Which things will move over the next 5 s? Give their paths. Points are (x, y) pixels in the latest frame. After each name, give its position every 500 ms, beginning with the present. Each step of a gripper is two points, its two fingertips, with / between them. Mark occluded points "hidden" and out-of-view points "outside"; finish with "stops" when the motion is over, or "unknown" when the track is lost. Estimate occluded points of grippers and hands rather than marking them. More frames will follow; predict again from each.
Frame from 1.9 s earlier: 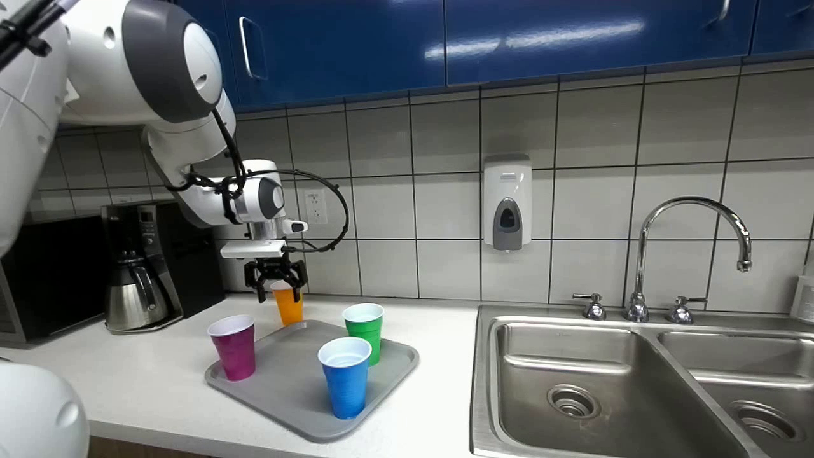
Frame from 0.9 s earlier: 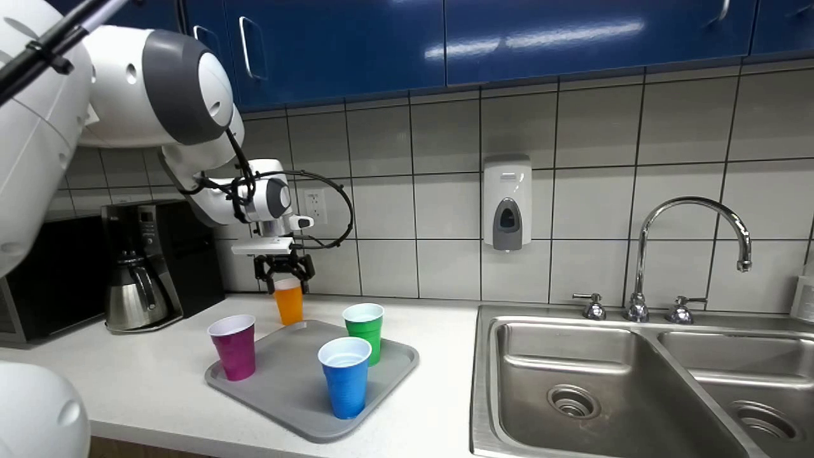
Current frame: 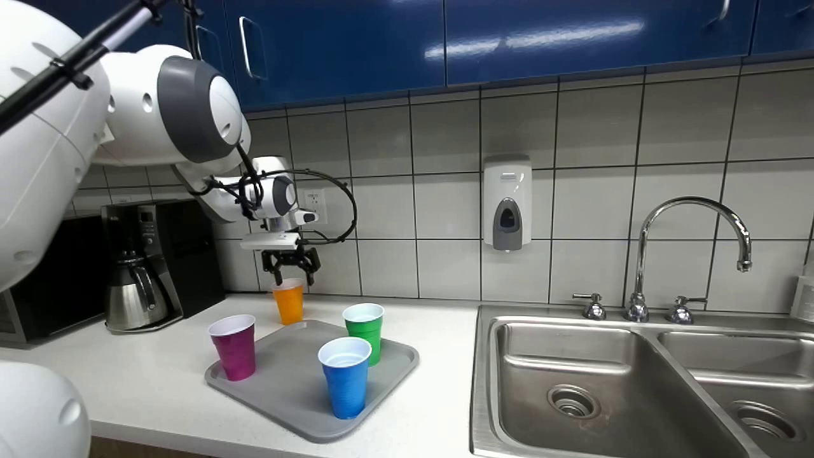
gripper: (311, 284)/(281, 285) (315, 284)/(286, 285) (319, 287)/(291, 289) (326, 291)/(298, 294) (324, 290)/(296, 293) (317, 292)/(299, 294) (307, 294)/(305, 294) (305, 292)/(303, 292) (304, 289)/(302, 289) (304, 286)/(303, 286) (304, 280)/(302, 280)

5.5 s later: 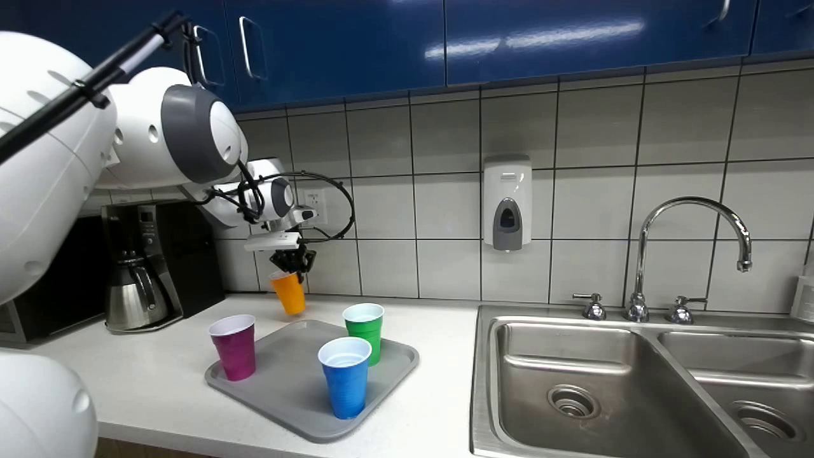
orange plastic cup: (289, 293) (291, 293) (285, 299) (286, 307) (287, 315) (288, 318) (290, 318) stops
gripper: (303, 282)/(301, 282) (305, 282)/(304, 282) (300, 287)/(298, 287) (299, 295)/(297, 295) (303, 305)/(301, 305) (305, 307)/(303, 307) (307, 308)/(305, 308) (309, 310)/(304, 310) (318, 309)/(295, 309) (323, 305)/(291, 304) (321, 287)/(289, 287)

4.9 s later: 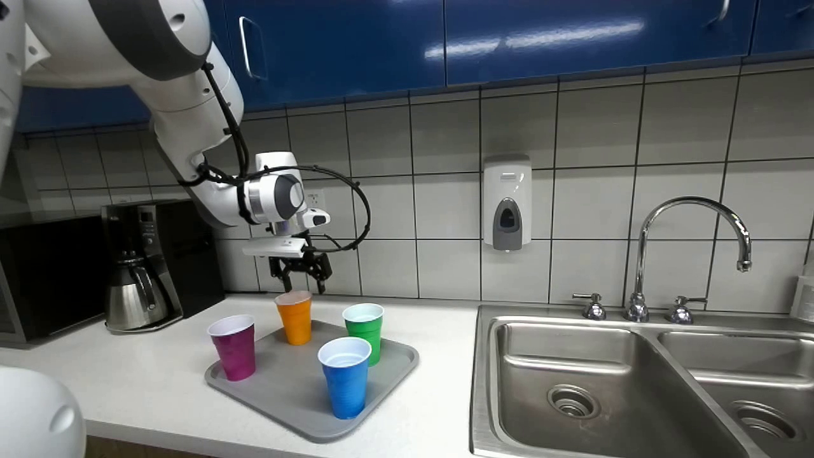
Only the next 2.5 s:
gripper: (322, 292)/(290, 292) (317, 281)/(285, 281) (311, 278)/(276, 280) (302, 278)/(266, 281) (291, 278)/(251, 281) (279, 276)/(237, 280)

